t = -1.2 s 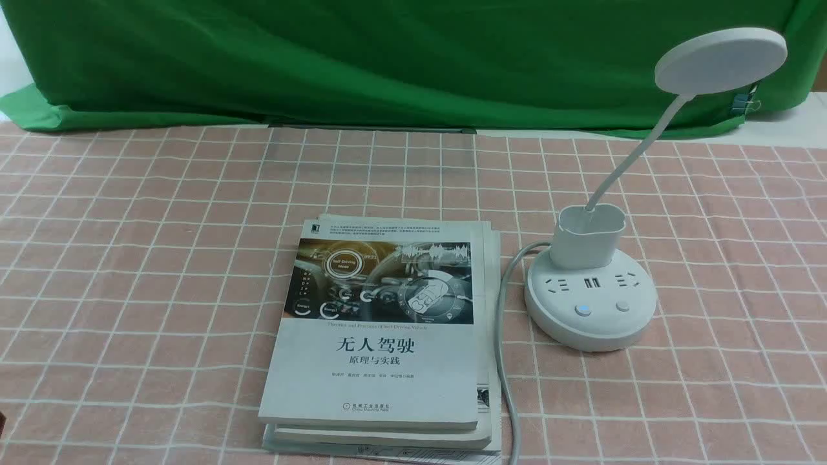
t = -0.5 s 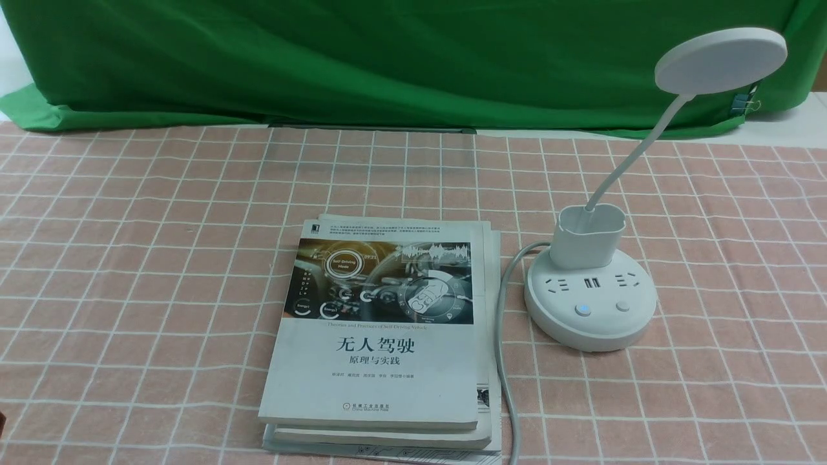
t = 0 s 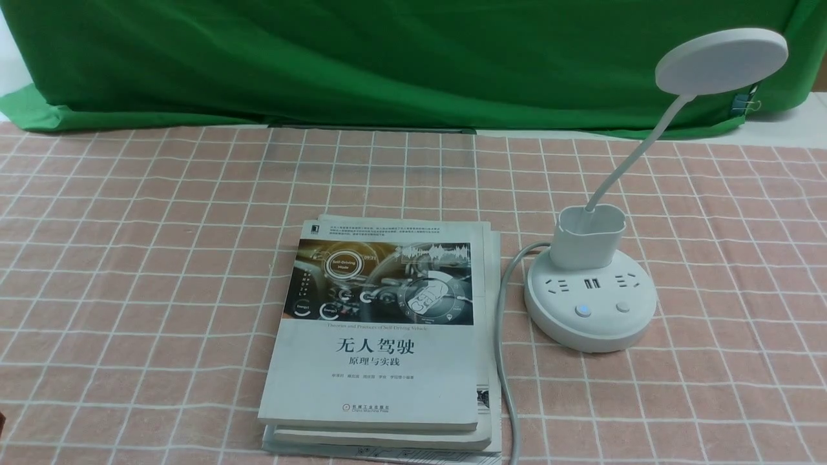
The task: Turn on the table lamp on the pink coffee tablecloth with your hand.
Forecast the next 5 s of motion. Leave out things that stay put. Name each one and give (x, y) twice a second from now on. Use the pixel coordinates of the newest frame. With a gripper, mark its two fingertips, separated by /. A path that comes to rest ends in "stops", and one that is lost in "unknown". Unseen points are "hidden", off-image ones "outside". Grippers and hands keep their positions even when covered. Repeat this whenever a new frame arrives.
robot's right gripper: outside outside outside (810, 383)/(816, 382) (660, 323)/(664, 323) (623, 293)/(626, 292) (622, 302)/(624, 301) (657, 289)/(660, 288) (758, 353)/(762, 352) outside outside

